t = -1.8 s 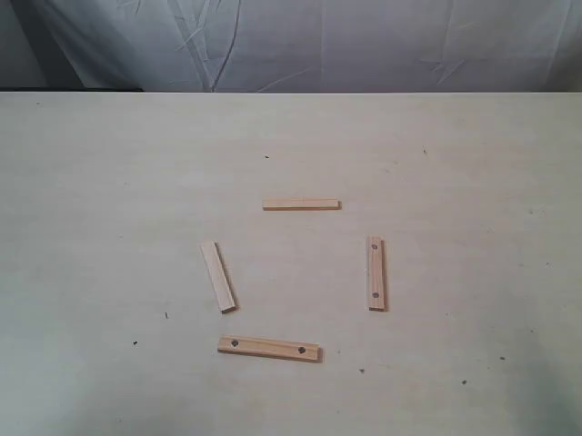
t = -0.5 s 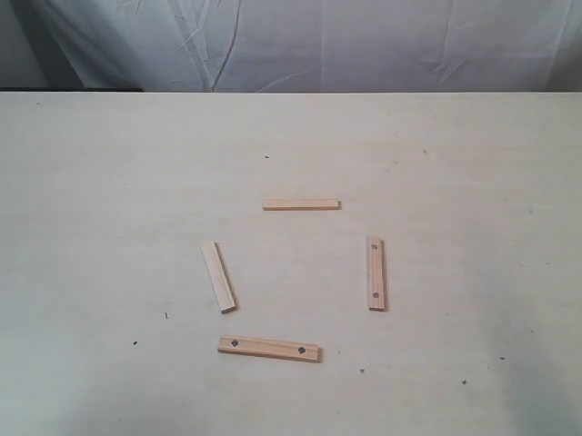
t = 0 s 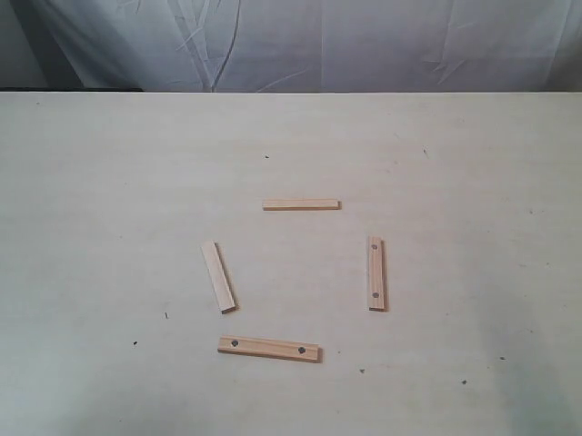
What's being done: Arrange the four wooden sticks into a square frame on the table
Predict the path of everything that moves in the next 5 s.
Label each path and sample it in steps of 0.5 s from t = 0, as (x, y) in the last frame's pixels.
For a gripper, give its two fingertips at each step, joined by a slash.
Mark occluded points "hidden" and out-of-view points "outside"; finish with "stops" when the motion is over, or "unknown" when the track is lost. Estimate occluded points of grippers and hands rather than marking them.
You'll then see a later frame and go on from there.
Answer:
wooden stick with two dots: (376, 273) (376, 273) (376, 273) (376, 273) (376, 273) (369, 257) (345, 210) (331, 218) (332, 222) stops
robot's left gripper: outside outside outside outside (109, 208)/(109, 208) (114, 212)/(114, 212) (116, 204)/(117, 204) (120, 199)/(120, 198) (120, 197)/(120, 197) (169, 217)/(169, 217) (222, 231)/(223, 231)
robot's right gripper: outside outside (440, 218)/(440, 218) (378, 244)/(378, 244) (363, 261)/(397, 264) (366, 271)/(384, 273) (332, 199)/(349, 200) (322, 214)/(338, 214) (319, 217)/(342, 218) (372, 163)/(406, 166) (433, 129)/(468, 134)

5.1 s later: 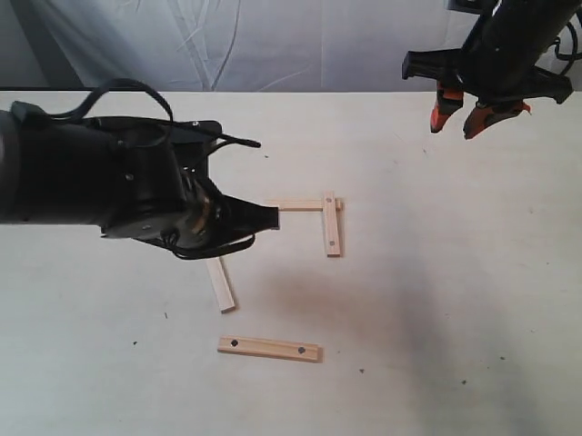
plain wooden stick: (218, 276) (218, 276) (231, 260) (280, 196) (281, 207) (282, 219) (283, 226) (282, 227) (282, 227) hidden hidden
wooden stick with two dots: (268, 349) (268, 349) (268, 349) (268, 349) (268, 349) (268, 349) (268, 349) (268, 349) (268, 341) (268, 322) (267, 304)
robot's left gripper: (216, 239)/(225, 238) (205, 279)/(244, 272) (222, 270)/(240, 267) (282, 200)/(300, 200) (276, 219)/(293, 219) (274, 230)/(291, 230) (273, 219)/(298, 219) (176, 153)/(177, 153) (137, 178)/(138, 178) (139, 200)/(139, 200) (140, 191)/(141, 191)
robot's right gripper: (432, 129)/(468, 134) (430, 129)/(466, 134) (430, 128)/(465, 134) (467, 123)/(503, 130) (466, 118)/(501, 125) (465, 120)/(500, 127) (460, 116)/(494, 124) (392, 147)/(426, 147) (272, 309)/(296, 283) (257, 360)/(273, 328) (260, 361)/(267, 343)

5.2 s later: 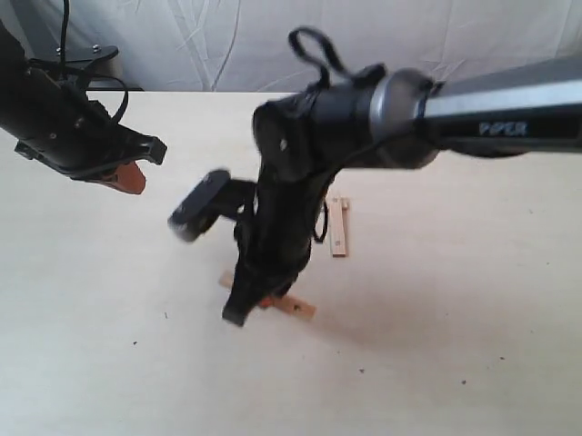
wooden stick with two dots: (267, 296) (306, 227) (307, 243) stops
robot's left gripper: (141, 189)/(141, 189) (147, 183)/(147, 183) (148, 179)/(148, 179) (135, 148)/(135, 148) outside outside stops
robot's right gripper: (258, 310)/(268, 294) (303, 242)/(306, 226) (301, 254)/(302, 238) (365, 197)/(367, 196) (498, 169)/(499, 169) (560, 150)/(561, 150) outside outside outside outside outside

